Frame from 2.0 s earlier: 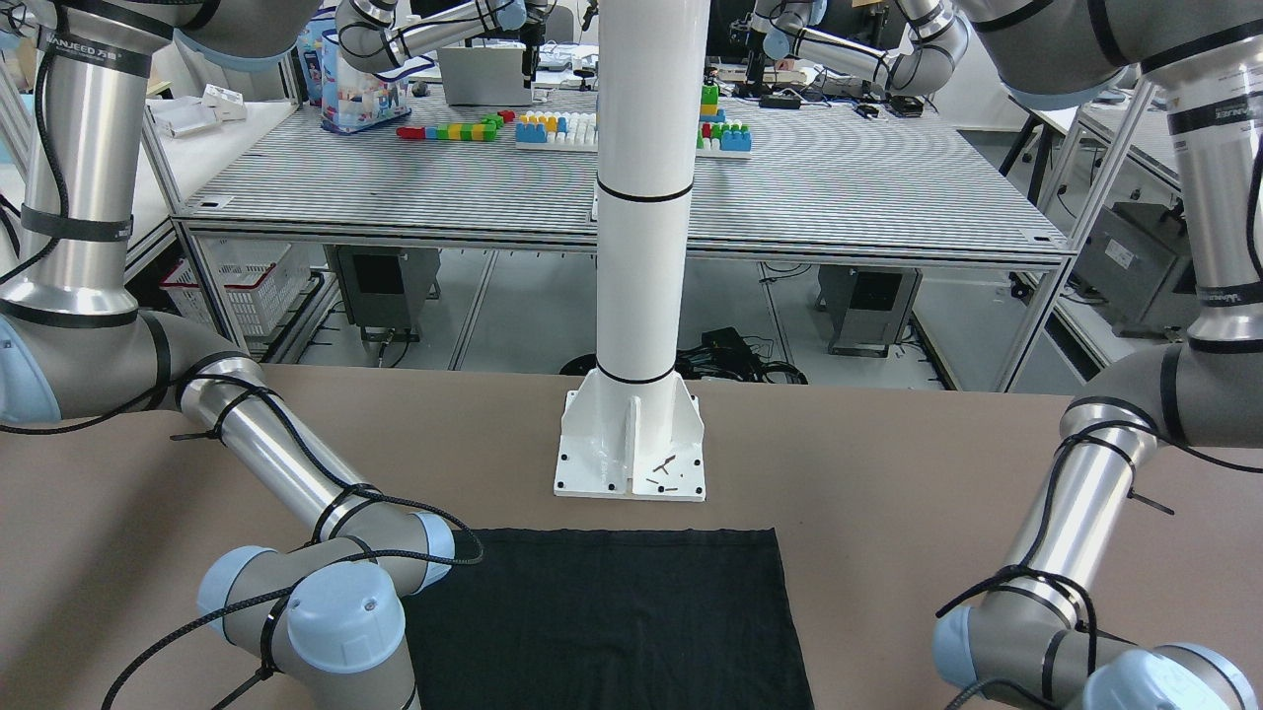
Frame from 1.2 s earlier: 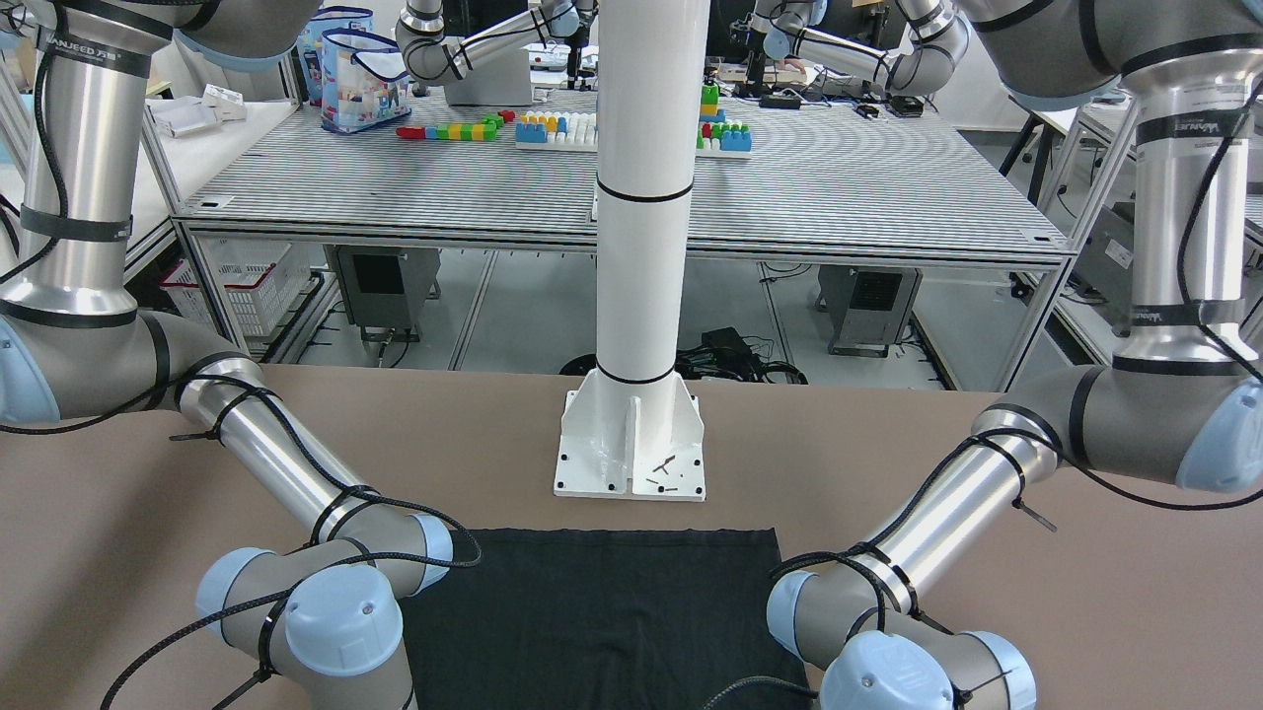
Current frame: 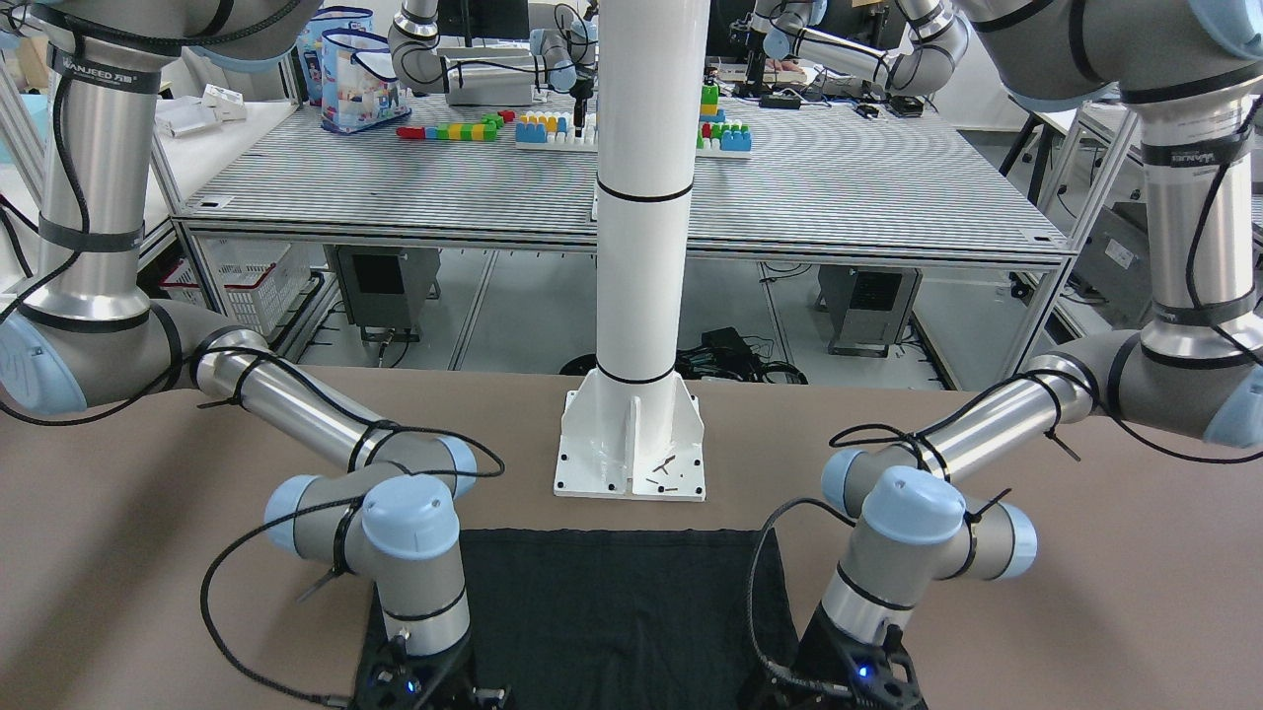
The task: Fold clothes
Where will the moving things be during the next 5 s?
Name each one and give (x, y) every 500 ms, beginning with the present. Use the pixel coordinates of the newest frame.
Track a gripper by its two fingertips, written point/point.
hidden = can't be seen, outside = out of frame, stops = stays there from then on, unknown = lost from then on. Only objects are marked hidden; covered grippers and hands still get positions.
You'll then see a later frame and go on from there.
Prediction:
left gripper: outside outside outside (381, 528)/(408, 534) (385, 531)/(400, 532) (400, 525)/(410, 526) (411, 523)/(417, 523) (412, 523)/(418, 523) (412, 523)/(418, 523) (412, 523)/(418, 523) (425, 511)/(431, 511)
right gripper: outside outside outside (791, 625)/(860, 637) (792, 621)/(860, 631) (793, 592)/(854, 590) (778, 538)/(817, 537) (768, 529)/(792, 533) (769, 529)/(785, 531) (769, 529)/(778, 529) (777, 516)/(783, 516)

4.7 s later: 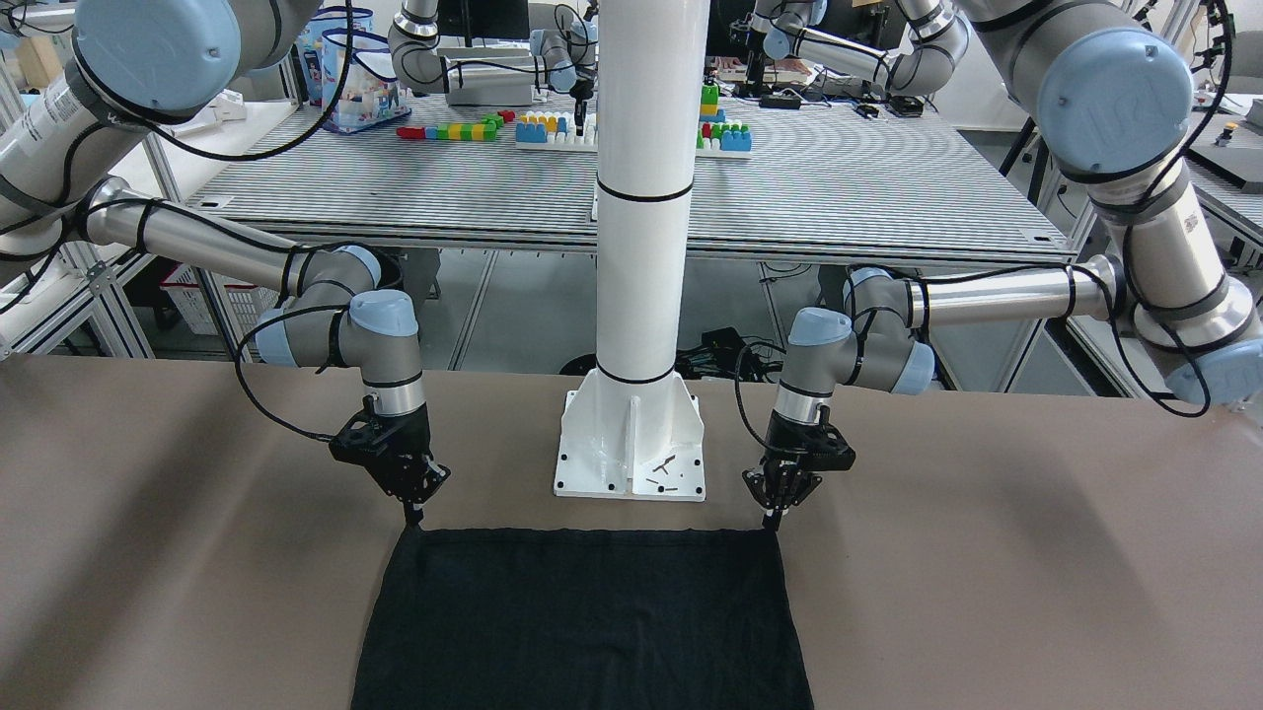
black garment: (582, 621) (596, 620) (600, 627) (603, 635) (606, 641) hidden hidden hidden hidden hidden hidden
left gripper: (412, 523)/(418, 523) (432, 506)/(438, 506) (429, 533)/(435, 533) (425, 561)/(433, 561) (422, 584)/(430, 584) outside outside outside outside outside outside
right gripper: (770, 529)/(776, 529) (782, 510)/(788, 510) (787, 549)/(795, 549) (793, 587)/(801, 588) (797, 619)/(807, 621) outside outside outside outside outside outside

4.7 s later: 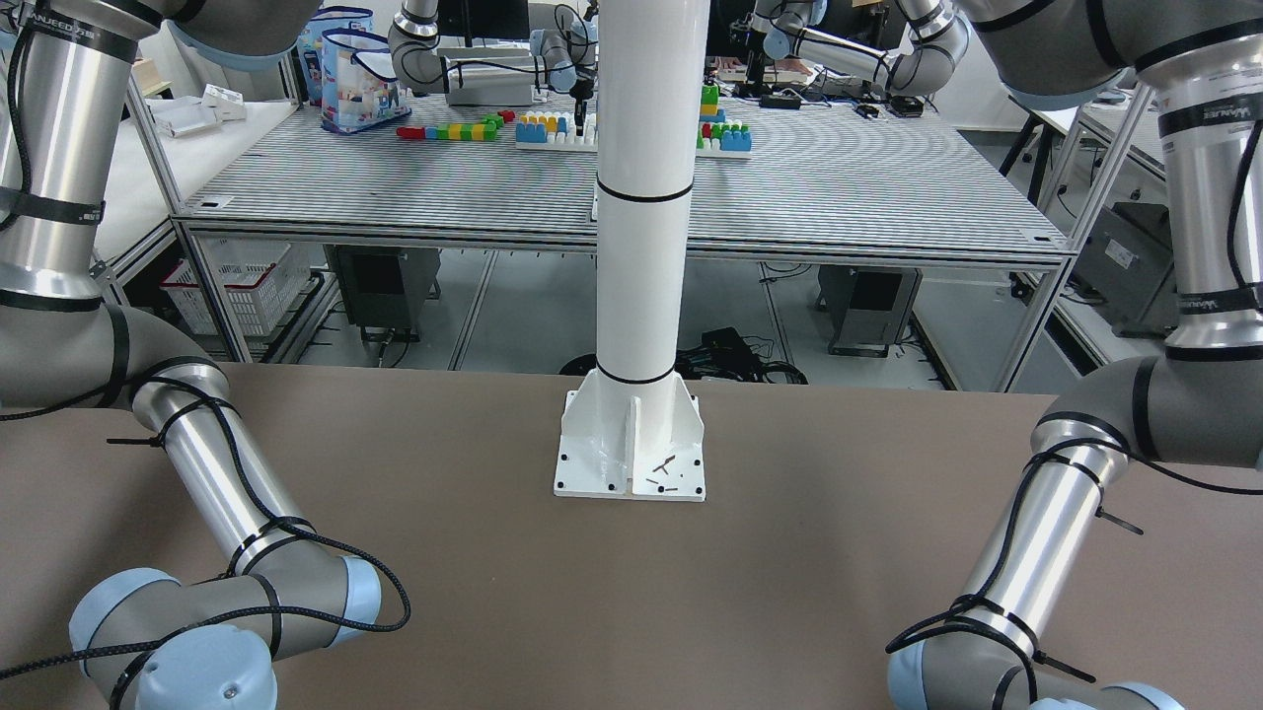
left gripper: outside outside outside outside outside outside outside outside outside (472, 457)/(525, 455) (466, 501)/(521, 494)

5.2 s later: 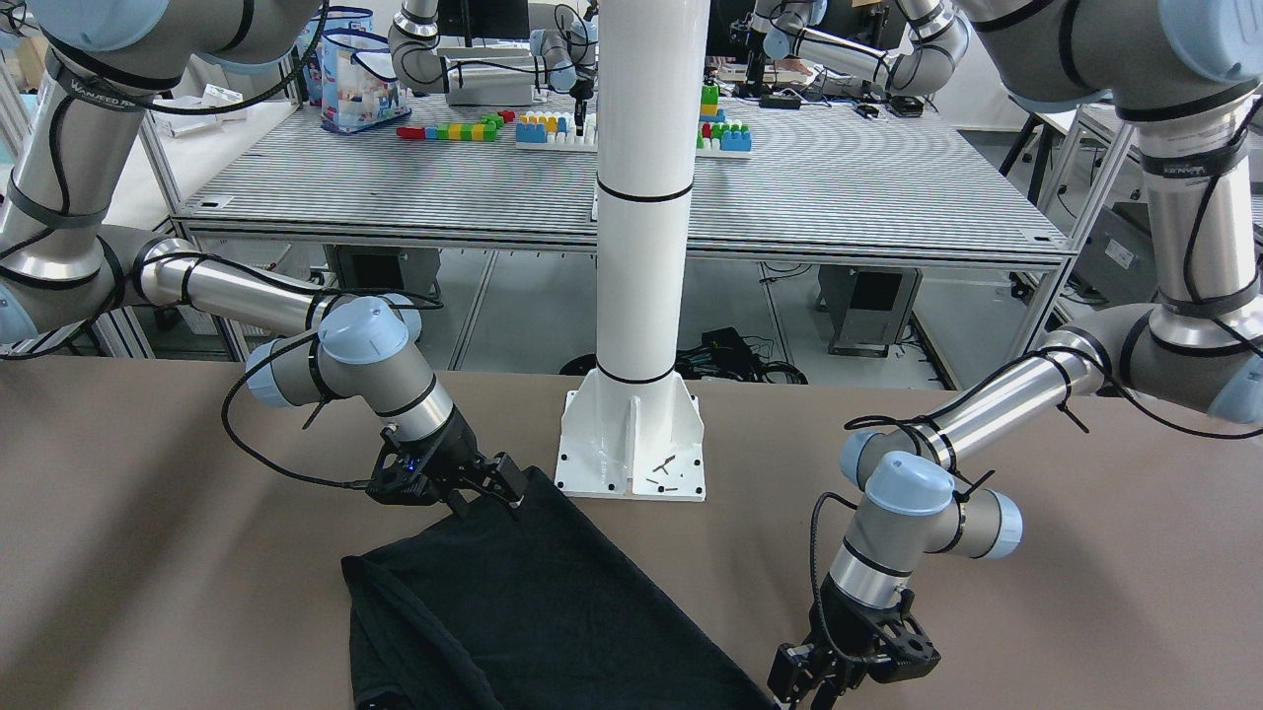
black garment: (527, 619) (528, 619) (529, 619) (553, 625) (582, 633) (598, 642) (612, 652) stops
left gripper: (464, 515)/(519, 507) (457, 531)/(515, 529) (451, 548)/(512, 551) (454, 555)/(515, 559) (459, 562)/(519, 564) (467, 570)/(527, 570) (476, 578)/(535, 576) (491, 582)/(541, 581) (510, 586)/(548, 585) (528, 589)/(554, 589) (533, 589)/(547, 589)

